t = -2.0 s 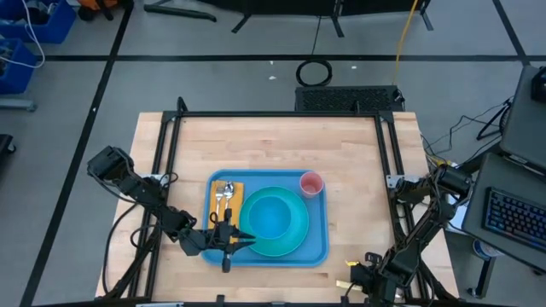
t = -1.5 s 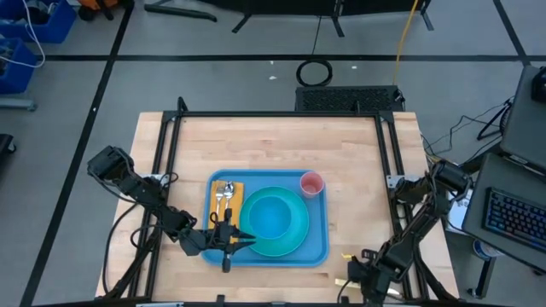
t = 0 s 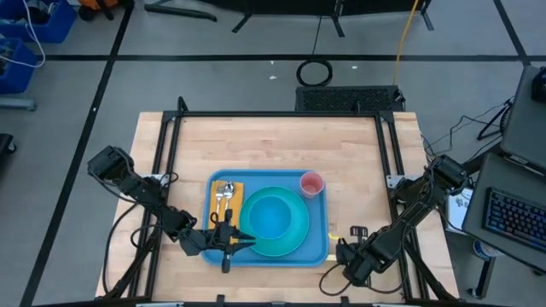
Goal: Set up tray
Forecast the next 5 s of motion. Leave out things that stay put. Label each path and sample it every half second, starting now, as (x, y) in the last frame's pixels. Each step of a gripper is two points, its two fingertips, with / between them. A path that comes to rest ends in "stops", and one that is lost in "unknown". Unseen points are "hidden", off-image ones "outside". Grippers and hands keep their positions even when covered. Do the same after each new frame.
cream-handled table knife: (358, 260) (365, 248) (366, 235) (357, 226) (339, 219) (322, 207) (311, 203) (301, 200) (296, 200) stops
robot's left gripper: (256, 239)/(256, 243) (256, 239)/(256, 243) (256, 239)/(256, 243) (257, 237)/(257, 241) (259, 233)/(259, 237) (262, 224)/(262, 228) (262, 215)/(263, 220) (264, 210)/(267, 221) stops
robot's right gripper: (353, 258)/(353, 257) (362, 247)/(362, 245) (364, 234)/(364, 233) (356, 225)/(356, 224) (338, 217)/(338, 216) (319, 207)/(319, 206) (306, 202)/(306, 201) (297, 201)/(297, 200) (291, 201)/(291, 200) stops

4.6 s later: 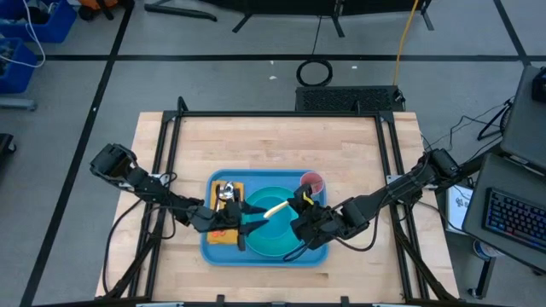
cream-handled table knife: (293, 200) (292, 201) (294, 206) (295, 213) (290, 215) (270, 209) (258, 205) (257, 203) (256, 201) (259, 206) (261, 206)
robot's left gripper: (267, 211)/(269, 221) (268, 211)/(270, 220) (268, 212)/(269, 215) (269, 216)/(269, 219) (265, 213)/(266, 215) (244, 216)/(245, 219) (227, 215)/(229, 218) (230, 214)/(231, 216) (230, 214)/(232, 216) (229, 214)/(230, 216) (237, 220)/(239, 221)
robot's right gripper: (289, 201)/(289, 200) (288, 202)/(287, 201) (289, 202)/(289, 202) (285, 204)/(285, 204) (285, 192)/(285, 192) (288, 186)/(288, 186) (288, 187)/(288, 187) (288, 188)/(288, 188) (293, 182)/(293, 182) (297, 163)/(297, 163) (294, 155)/(294, 155)

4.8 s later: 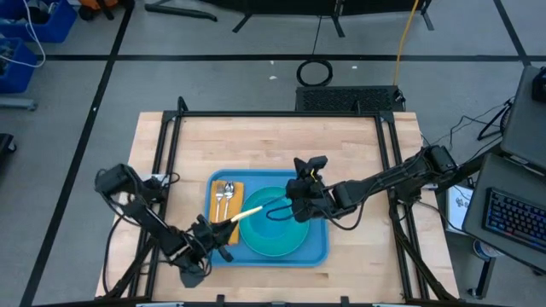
cream-handled table knife: (260, 208) (263, 203) (244, 161) (233, 144) (228, 137) (225, 134) (233, 143) (237, 152) (240, 160) (242, 167) (244, 170)
robot's left gripper: (235, 217)/(237, 219) (239, 216)/(240, 217) (226, 179)/(227, 179) (215, 159)/(218, 160) (214, 154)/(217, 155) (214, 149)/(216, 150) (226, 161)/(226, 162) (227, 169)/(228, 170) (227, 177)/(228, 178) (227, 185)/(228, 186) (228, 190)/(228, 191)
robot's right gripper: (296, 157)/(296, 157) (289, 153)/(289, 153) (283, 147)/(283, 147) (268, 135)/(268, 135) (269, 117)/(269, 117) (260, 119)/(260, 119) (269, 113)/(269, 113) (277, 118)/(277, 118) (276, 136)/(276, 136) (269, 146)/(269, 146) (265, 150)/(266, 152)

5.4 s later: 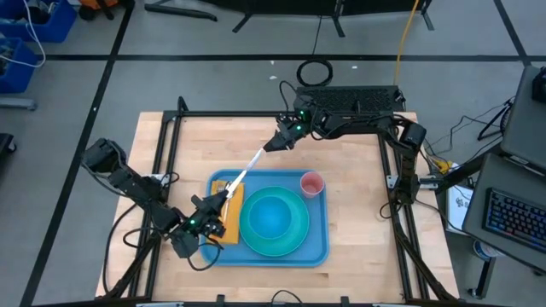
cream-handled table knife: (245, 171) (245, 171) (245, 171) (245, 169) (245, 170) (245, 170) (234, 189) (239, 204) stops
robot's left gripper: (228, 191)/(229, 192) (228, 191)/(229, 192) (228, 191)/(229, 192) (229, 189)/(230, 190) (229, 188)/(230, 190) (229, 188)/(230, 190) (229, 189)/(230, 191) (230, 189)/(234, 195) (229, 193)/(233, 198) (233, 204)/(233, 205) (237, 219)/(237, 219)
robot's right gripper: (264, 148)/(265, 150) (262, 153)/(264, 156) (261, 151)/(263, 153) (261, 153)/(262, 154) (259, 152)/(260, 153) (257, 154)/(258, 154) (258, 155)/(258, 155) (257, 155)/(257, 155) (259, 157)/(259, 157) (258, 157)/(258, 157) (260, 162)/(260, 162)

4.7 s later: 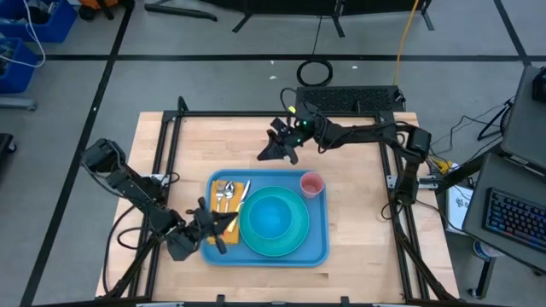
robot's left gripper: (238, 212)/(238, 212) (235, 219)/(235, 219) (226, 222)/(227, 223) (231, 219)/(237, 225) (232, 224)/(238, 231) (230, 223)/(236, 230) (229, 219)/(236, 227) (229, 220)/(236, 227) (234, 222)/(236, 224) stops
robot's right gripper: (258, 158)/(258, 158) (260, 166)/(260, 166) (260, 165)/(260, 165) (262, 168)/(262, 168) stops

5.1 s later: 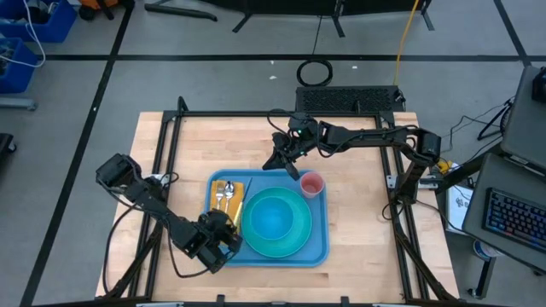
robot's left gripper: (234, 224)/(236, 225) (231, 230)/(233, 231) (232, 234)/(234, 235) (232, 234)/(237, 235) (234, 234)/(238, 236) (234, 234)/(236, 235) (236, 223)/(236, 223) (246, 218)/(246, 218) (266, 223)/(266, 223) (252, 191)/(252, 191) (223, 178)/(223, 178)
robot's right gripper: (263, 168)/(263, 168) (263, 168)/(263, 168) (263, 168)/(263, 168) (263, 168)/(263, 168) (263, 168)/(263, 168) (263, 168)/(263, 168) (264, 167)/(264, 167) (286, 170)/(286, 170) (309, 175)/(309, 175) (322, 173)/(322, 173) (330, 171)/(330, 171)

